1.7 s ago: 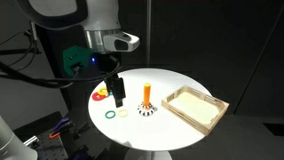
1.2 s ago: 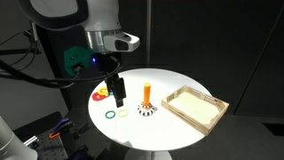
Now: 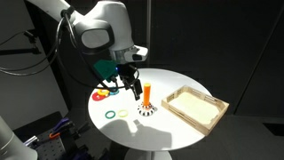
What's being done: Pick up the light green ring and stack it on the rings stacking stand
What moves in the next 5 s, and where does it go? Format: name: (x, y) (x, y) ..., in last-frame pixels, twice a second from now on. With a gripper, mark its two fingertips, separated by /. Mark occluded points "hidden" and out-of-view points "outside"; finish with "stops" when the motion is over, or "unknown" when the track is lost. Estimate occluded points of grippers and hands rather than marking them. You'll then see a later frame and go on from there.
gripper: (137, 100)/(128, 90) (140, 98)/(131, 89) (143, 100)/(133, 93) (143, 100)/(134, 92) (142, 100)/(133, 93) (137, 103)/(128, 96) (132, 108)/(122, 100) (130, 110)/(121, 104) (129, 114)/(121, 107) (128, 116)/(120, 109) (127, 116)/(121, 111)

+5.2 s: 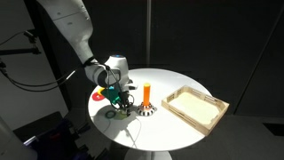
light green ring: (123, 112) (134, 102) (139, 88) (142, 85) (145, 82) (149, 85) (149, 84) (150, 84) (150, 84) (148, 86) (148, 101)
gripper: (128, 115)/(122, 110) (138, 103)/(132, 98) (145, 91)/(137, 86) (147, 83)/(140, 79) (150, 85)/(143, 81) (155, 87)/(147, 82) (154, 86)/(147, 81) (154, 85)/(147, 80) (155, 86)/(148, 81) (153, 89)/(146, 83) (152, 91)/(144, 84)

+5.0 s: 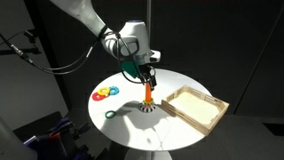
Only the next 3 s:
light green ring: (148, 101) (148, 102) (149, 102) (148, 102) (144, 104) (142, 105) (142, 105)
orange stacking stand with striped base: (148, 97) (148, 98) (149, 98) (148, 98) (144, 100) (142, 101) (142, 102)
gripper: (152, 91)/(144, 84) (153, 90)/(145, 83) (153, 90)/(148, 86) (151, 90)/(147, 87) (147, 91)/(143, 88) (144, 92)/(140, 89) (143, 95)/(136, 90)

